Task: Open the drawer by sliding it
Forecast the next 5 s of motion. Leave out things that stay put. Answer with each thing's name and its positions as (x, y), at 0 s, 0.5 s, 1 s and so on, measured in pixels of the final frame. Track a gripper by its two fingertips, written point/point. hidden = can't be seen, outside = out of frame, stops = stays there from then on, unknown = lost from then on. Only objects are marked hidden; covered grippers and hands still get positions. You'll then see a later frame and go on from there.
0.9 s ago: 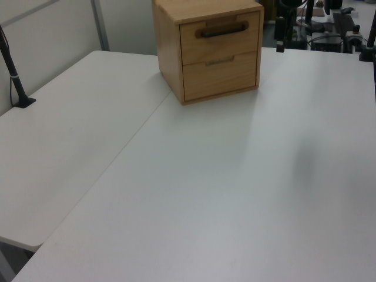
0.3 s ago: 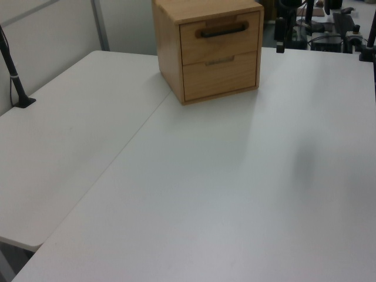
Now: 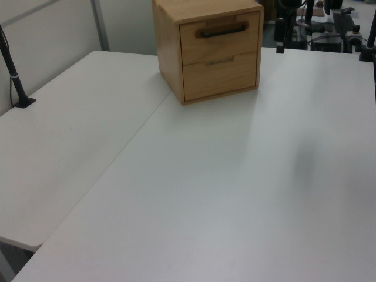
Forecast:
wooden drawer with black handle: (216, 34) (216, 34) (216, 34) (216, 34) (216, 34) (216, 34) (216, 34) (216, 34) (217, 36) (217, 43) (217, 49)
gripper: (288, 41)/(280, 53) (279, 43)/(272, 55) (254, 35)/(252, 51) (235, 29)/(236, 50) (226, 22)/(228, 45) (221, 23)/(226, 42) (223, 29)/(225, 38) (223, 32)/(224, 37) (224, 33)/(225, 38) (224, 43)/(225, 48) (224, 50)/(225, 55)

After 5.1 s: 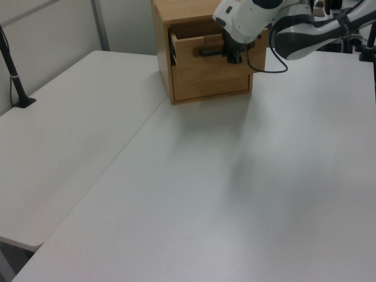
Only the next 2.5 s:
gripper: (224, 51)/(225, 56) (222, 51)/(224, 60) (227, 45)/(229, 61) (255, 51)/(256, 64) (285, 44)/(283, 56) (291, 45)/(287, 56)

